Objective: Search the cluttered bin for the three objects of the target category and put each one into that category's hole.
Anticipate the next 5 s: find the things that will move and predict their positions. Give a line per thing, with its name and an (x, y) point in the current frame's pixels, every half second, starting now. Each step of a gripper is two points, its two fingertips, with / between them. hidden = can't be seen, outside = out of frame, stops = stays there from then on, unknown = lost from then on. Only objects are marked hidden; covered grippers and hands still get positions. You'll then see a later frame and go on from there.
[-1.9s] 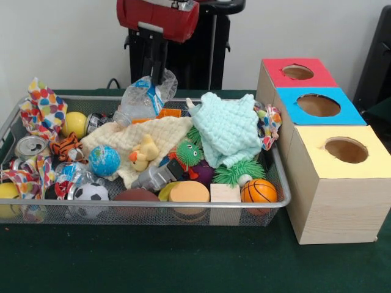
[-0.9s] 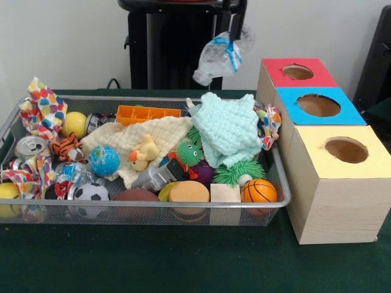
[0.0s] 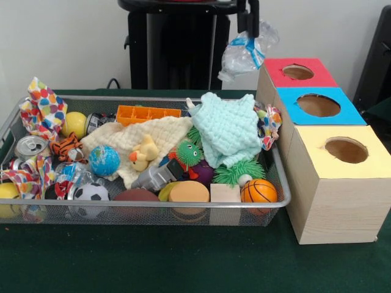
crushed clear plastic bottle with blue label: (248, 52) (245, 83) (255, 134) (265, 165) stops
gripper: (244, 35)/(244, 35) (236, 57)/(236, 57) (266, 56)/(266, 56) (283, 46)/(283, 46) (241, 50)/(241, 50) (213, 65)/(213, 65) (191, 78)/(191, 78) (201, 97)/(181, 88) (210, 109)/(190, 99) (237, 121)/(217, 111) (246, 131)/(227, 121)

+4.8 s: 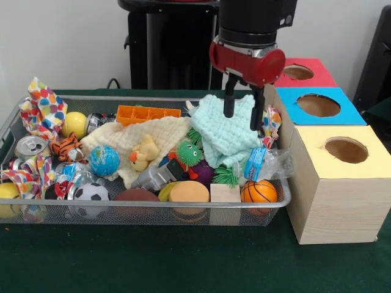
gripper: (244, 124)/(224, 114) (241, 136)/(223, 125) (237, 152)/(222, 140) (243, 153)/(229, 142) (242, 156)/(230, 144) (250, 160)/(237, 148) (255, 158)/(242, 145) (252, 170)/(240, 156) (249, 177)/(237, 164) (247, 178)/(236, 164) (249, 171)/(240, 161)

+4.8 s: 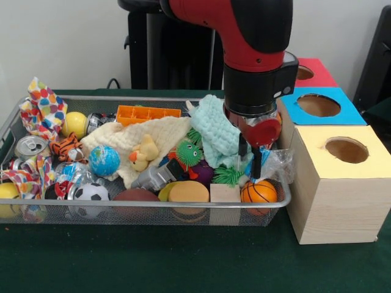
crushed clear plastic bottle with blue label: (266, 164) (259, 151) (254, 115) (252, 87) (274, 81) (297, 83) (302, 92) (294, 94) (299, 70) (307, 62) (311, 65)
gripper: (249, 172)/(240, 161) (243, 160)/(232, 149) (229, 118)/(216, 107) (231, 93)/(218, 82) (247, 92)/(233, 82) (280, 91)/(265, 82) (283, 99)/(269, 89) (274, 103)/(263, 91) (278, 71)/(271, 58) (288, 60)/(281, 47) (291, 66)/(285, 53)

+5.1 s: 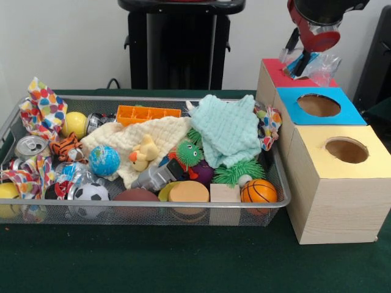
crushed clear plastic bottle with blue label: (312, 67) (312, 72) (305, 84) (309, 90) (314, 92) (325, 107) hidden hidden hidden hidden hidden
gripper: (292, 67)/(286, 53) (292, 71)/(287, 58) (285, 82)/(281, 68) (289, 87)/(286, 73) (293, 89)/(290, 75) (289, 89)/(285, 72) (290, 85)/(285, 67) (266, 77)/(263, 59) (163, 75)/(162, 58) (99, 92)/(99, 77) (94, 132)/(92, 118)

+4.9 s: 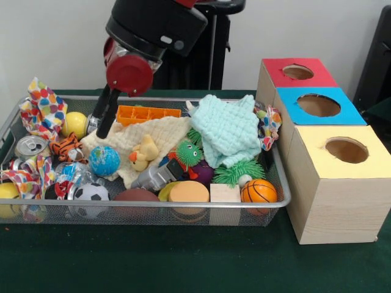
gripper: (93, 124)/(92, 110) (98, 151)/(95, 136) (100, 157)/(94, 141) (100, 162)/(94, 146) (96, 170)/(89, 154) (87, 170)/(80, 153) (83, 180)/(76, 164) (90, 194)/(83, 178) (91, 194)/(84, 178) (83, 178)/(77, 162) (77, 163)/(72, 148)

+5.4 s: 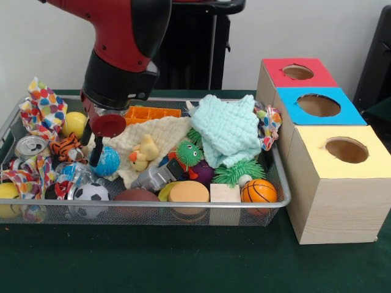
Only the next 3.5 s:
blue globe ball: (104, 161) (104, 161) (105, 162) (99, 165) (92, 169) stops
crushed clear plastic bottle with blue label: (76, 176) (76, 176) (73, 175) (62, 170) stops
gripper: (85, 160)/(80, 145) (91, 162)/(85, 147) (92, 176)/(83, 161) (79, 185)/(71, 171) (70, 184)/(62, 169) (80, 181)/(75, 168) (89, 155)/(86, 141) (110, 151)/(103, 138)

